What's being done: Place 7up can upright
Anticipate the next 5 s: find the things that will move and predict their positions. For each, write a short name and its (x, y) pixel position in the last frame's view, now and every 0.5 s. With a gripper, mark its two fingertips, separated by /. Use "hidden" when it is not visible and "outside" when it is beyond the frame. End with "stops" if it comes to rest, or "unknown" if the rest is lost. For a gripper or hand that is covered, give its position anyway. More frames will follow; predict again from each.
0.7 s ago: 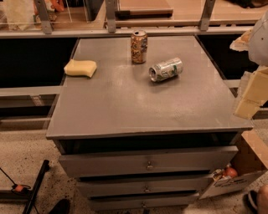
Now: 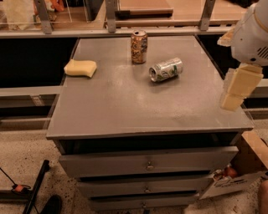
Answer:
robot gripper with tan fingers: (227, 108)/(219, 43) (213, 97)/(198, 39) (199, 86)/(178, 36) (188, 78)/(163, 34) (184, 77)/(159, 37) (188, 81)/(163, 45) (188, 87)/(162, 53) (181, 87)/(157, 55) (173, 86)/(150, 56) (167, 87)/(150, 61) (161, 83)/(152, 64)

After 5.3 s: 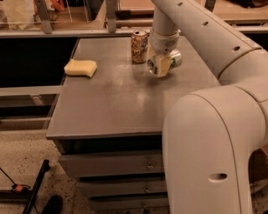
silver and green 7up can: (164, 62) (170, 53) (173, 48) (174, 47) (180, 45) (184, 44) (186, 47) (184, 52) (183, 56) (182, 61) (182, 64)
robot gripper with tan fingers: (160, 76)/(152, 56) (164, 67)/(156, 48) (165, 60)/(160, 41) (164, 58)/(161, 40) (167, 52)/(166, 36) (172, 46)/(172, 32) (175, 45)/(177, 34) (173, 49)/(176, 38) (173, 52)/(176, 41) (172, 57)/(176, 47) (173, 66)/(178, 51)

